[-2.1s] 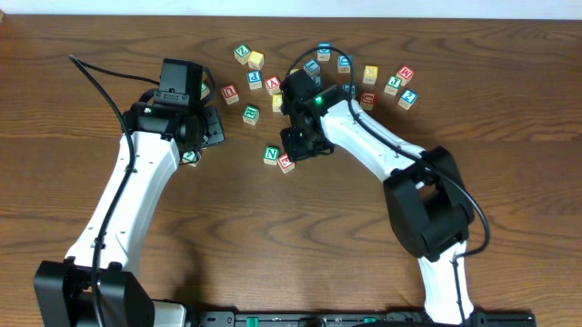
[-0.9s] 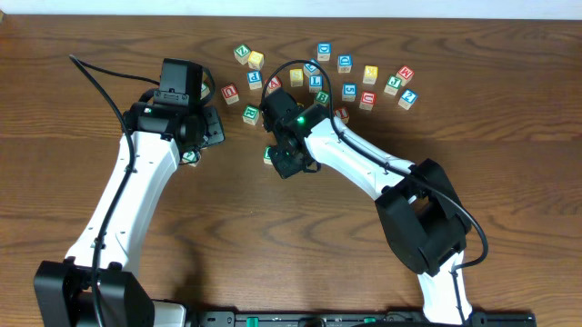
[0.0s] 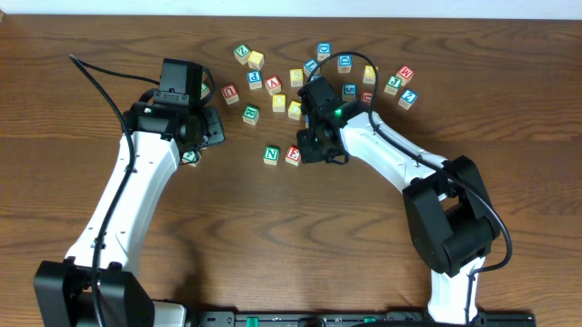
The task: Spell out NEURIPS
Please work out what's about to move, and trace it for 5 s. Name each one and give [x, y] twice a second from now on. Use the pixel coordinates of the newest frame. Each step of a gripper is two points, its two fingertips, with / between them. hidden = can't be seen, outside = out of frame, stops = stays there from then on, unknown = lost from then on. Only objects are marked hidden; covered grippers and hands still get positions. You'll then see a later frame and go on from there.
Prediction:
red E block: [293, 155] [290, 157] [286, 158] [285, 158] [283, 159] [280, 158] [276, 159] [276, 159] hidden hidden hidden
robot's left gripper: [201, 132]/[213, 129] [201, 131]/[213, 129] [201, 131]/[213, 129] [201, 131]/[214, 128] [201, 131]/[214, 128] [201, 131]/[214, 128] [201, 131]/[213, 129] [212, 140]/[219, 139] [208, 133]/[209, 133] [176, 132]/[178, 131] [176, 132]/[178, 131]
robot's right gripper: [311, 152]/[311, 152] [302, 148]/[302, 148] [292, 150]/[293, 150] [301, 162]/[301, 162] [295, 160]/[295, 160] [290, 159]/[292, 159] [287, 158]/[288, 158] [292, 157]/[292, 157] [281, 158]/[281, 158] [269, 175]/[269, 175] [274, 175]/[274, 175]

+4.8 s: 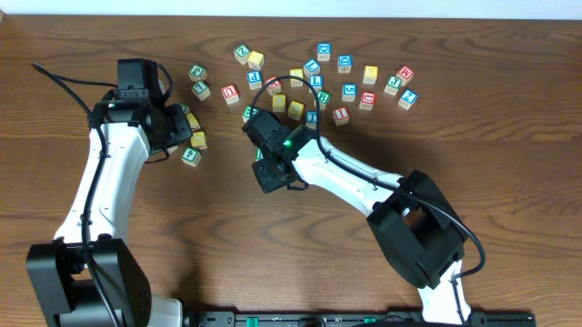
robot's right gripper: [272, 178]/[272, 178] [276, 173]/[276, 173] [277, 170]/[277, 170] [277, 170]/[277, 170] [279, 163]/[279, 163] [293, 160]/[293, 160] [290, 164]/[290, 164] [285, 166]/[285, 166] [285, 167]/[285, 167] [283, 175]/[283, 175] [281, 174]/[281, 174]

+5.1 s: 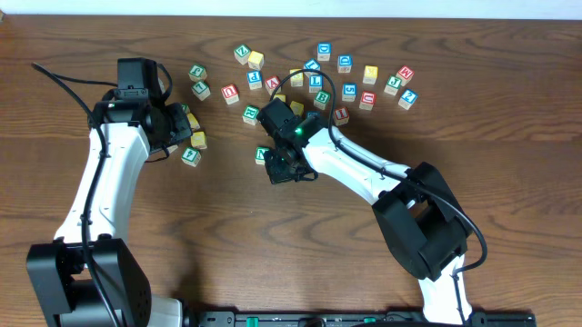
robot's left gripper: [176, 130]/[178, 130] [176, 130]/[178, 130] [176, 130]/[178, 130] [176, 130]/[178, 130] [176, 130]/[178, 129] [176, 129]/[178, 129] [176, 129]/[178, 129] [170, 124]/[174, 123] [157, 136]/[170, 132] stops
robot's right gripper: [281, 174]/[281, 174] [280, 172]/[280, 172] [279, 171]/[280, 171] [279, 170]/[279, 170] [279, 171]/[280, 171] [279, 170]/[280, 169] [279, 170]/[279, 170] [276, 145]/[288, 142] [314, 99]/[358, 98] [329, 95]/[370, 95] [333, 91]/[373, 90]

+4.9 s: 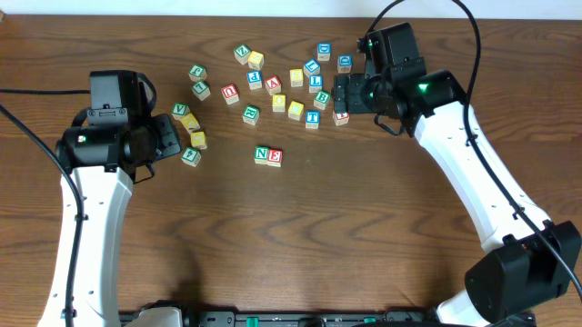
robot's right gripper: [333, 92]/[373, 91] [334, 93]/[373, 92] [338, 92]/[377, 91] [340, 90]/[373, 88] [366, 81]/[393, 89] [361, 85]/[381, 92] [360, 93]/[380, 97] [363, 98]/[377, 101] [368, 109]/[377, 111] [369, 126]/[378, 126] [348, 145]/[357, 143]

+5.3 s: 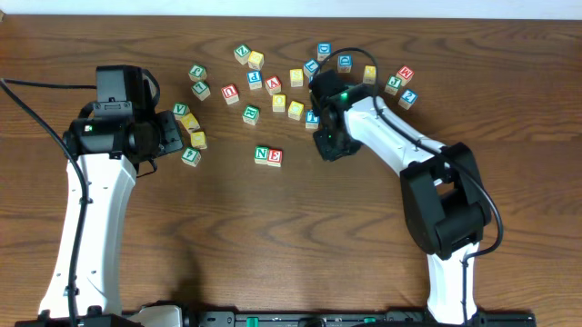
robot's right gripper: [331, 154]/[340, 150] [309, 167]/[321, 158] [306, 167]/[319, 157] [316, 150]/[327, 147] [315, 140]/[324, 139] [307, 145]/[316, 143] [299, 148]/[307, 146] [296, 147]/[303, 145] [329, 143]/[336, 143] [320, 159]/[325, 159] [311, 161]/[317, 161]

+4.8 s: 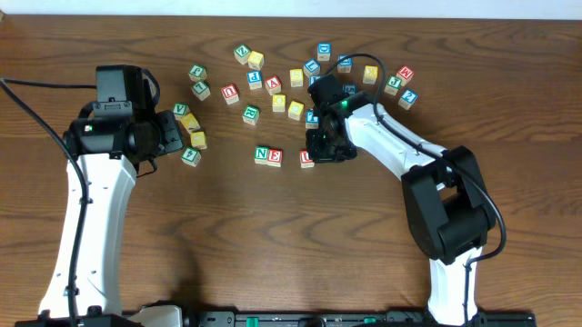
red U block: [306, 159] [294, 161] [286, 161] [284, 161] hidden hidden hidden hidden hidden [285, 158] [285, 158]
robot's right gripper: [316, 158]/[322, 158] [305, 164]/[311, 164] [294, 161]/[301, 161] [298, 166]/[305, 166] [287, 182]/[287, 182] [282, 175]/[282, 175] [281, 171]/[281, 171] [281, 169]/[281, 169] [280, 169]/[280, 169] [285, 138]/[290, 138] [324, 118]/[335, 118]

